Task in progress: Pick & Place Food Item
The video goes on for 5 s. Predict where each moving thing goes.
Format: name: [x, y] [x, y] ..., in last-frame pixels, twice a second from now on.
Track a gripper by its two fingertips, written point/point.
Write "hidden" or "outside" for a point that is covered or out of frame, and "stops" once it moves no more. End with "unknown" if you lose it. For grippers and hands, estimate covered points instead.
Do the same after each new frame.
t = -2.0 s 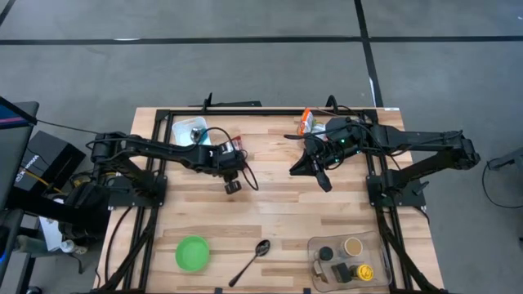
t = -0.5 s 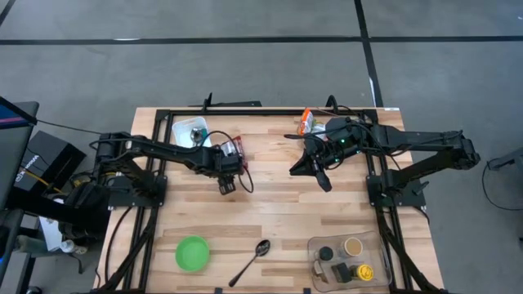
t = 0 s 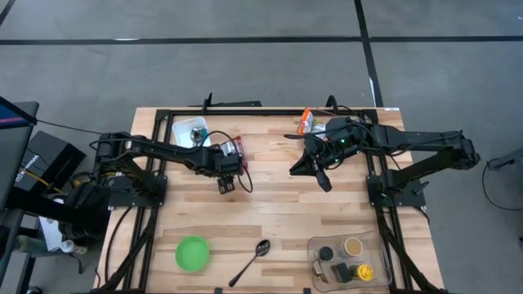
red and yellow snack packet: [235, 154] [235, 154] [235, 154] [235, 154] [235, 154] [235, 154] [235, 154] [235, 154] [235, 154] [235, 156] [237, 166]
robot's left gripper: [223, 163]/[228, 175] [230, 160]/[233, 172] [234, 160]/[236, 173] [238, 161]/[238, 174] [237, 161]/[237, 173] [239, 161]/[239, 172] [240, 161]/[240, 170] [237, 161]/[237, 169] [239, 163]/[239, 166] [239, 164]/[239, 164] [243, 161]/[243, 161]

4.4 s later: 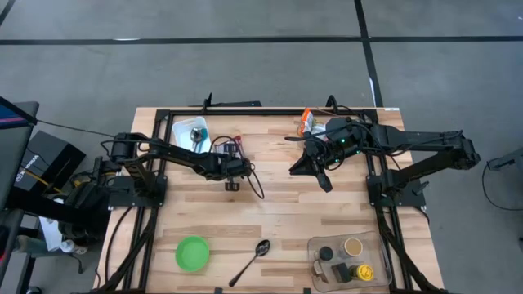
red and yellow snack packet: [235, 154] [236, 164] [238, 174] [240, 185] [245, 183] [249, 181] [251, 181] [257, 183] stops
robot's left gripper: [239, 164]/[239, 164] [243, 162]/[243, 162] [244, 163]/[244, 163] [240, 179]/[240, 179] [241, 182]/[241, 182] [246, 178]/[246, 178] [249, 178]/[249, 178] [254, 179]/[254, 179] stops
robot's right gripper: [290, 174]/[289, 171] [290, 174]/[289, 171] [290, 174]/[289, 171] [288, 173]/[288, 170] [284, 166]/[283, 164] [286, 167]/[286, 165] [288, 160]/[288, 158] [285, 167]/[285, 163] [285, 174]/[285, 169] [285, 178]/[282, 165] [282, 182]/[279, 170]

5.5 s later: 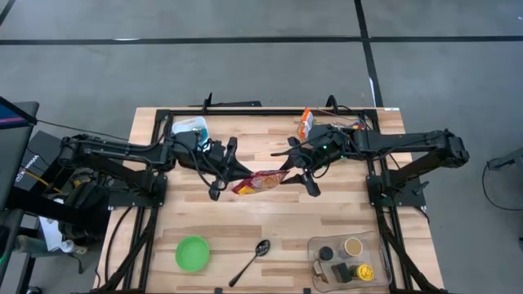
red and yellow snack packet: [260, 181] [260, 182] [260, 182] [260, 183] [264, 178] [271, 168] [289, 141] [312, 123] [326, 124] [324, 128] [324, 130]
robot's left gripper: [255, 176]/[255, 176] [255, 176]/[255, 176] [255, 176]/[255, 177] [255, 175]/[254, 180] [252, 172]/[250, 178] [251, 160]/[250, 166] [251, 154]/[251, 160] stops
robot's right gripper: [280, 183]/[277, 174] [281, 182]/[279, 176] [280, 180]/[279, 178] [279, 178]/[279, 178] [280, 171]/[280, 171] [282, 160]/[282, 160] [300, 133]/[300, 133] [324, 118]/[324, 118] [333, 119]/[333, 119] [330, 123]/[330, 123] [330, 127]/[330, 127]

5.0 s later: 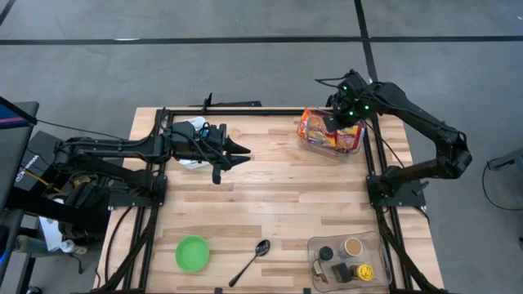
robot's right gripper: [330, 127]/[330, 127] [331, 127]/[331, 127] [335, 126]/[337, 125] [340, 118]/[347, 115] [339, 113]/[346, 110] [342, 119]/[343, 119] [340, 122]/[341, 122] [341, 124]/[341, 124] [341, 122]/[341, 122] [339, 120]/[339, 120] [309, 136]/[309, 136]

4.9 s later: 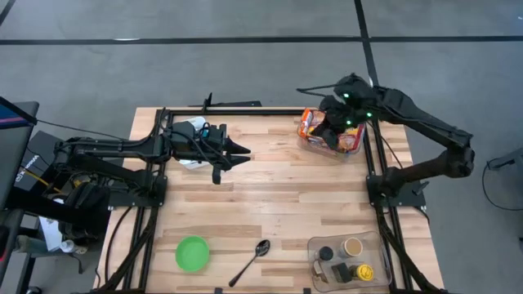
robot's left gripper: [251, 152]/[251, 158] [251, 152]/[251, 158] [251, 160]/[251, 165] [251, 164]/[250, 170] stops
robot's right gripper: [312, 133]/[312, 133] [314, 146]/[314, 146] [311, 155]/[311, 155] [303, 157]/[303, 157] [298, 131]/[298, 131] [304, 112]/[304, 112] [310, 105]/[310, 105] [317, 116]/[317, 116] [333, 109]/[333, 109] [356, 105]/[356, 105] [366, 107]/[366, 107]

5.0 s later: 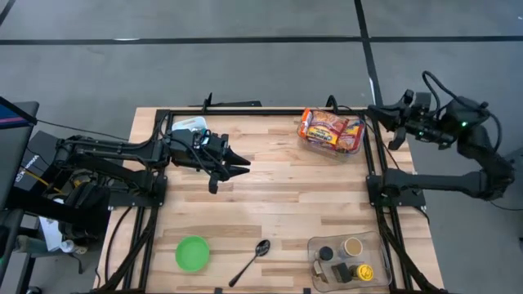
robot's left gripper: [251, 164]/[250, 170] [251, 164]/[250, 170] [251, 164]/[250, 170] [251, 162]/[251, 167] [252, 162]/[251, 167] [251, 180]/[250, 186] [241, 216]/[238, 222] [237, 229]/[233, 236] [257, 239]/[253, 247] [281, 250]/[278, 258] [290, 269]/[286, 278]
robot's right gripper: [366, 107]/[366, 107] [350, 125]/[350, 125] [339, 163]/[339, 163] [342, 143]/[342, 143] [336, 142]/[336, 142] [333, 145]/[333, 145] stops

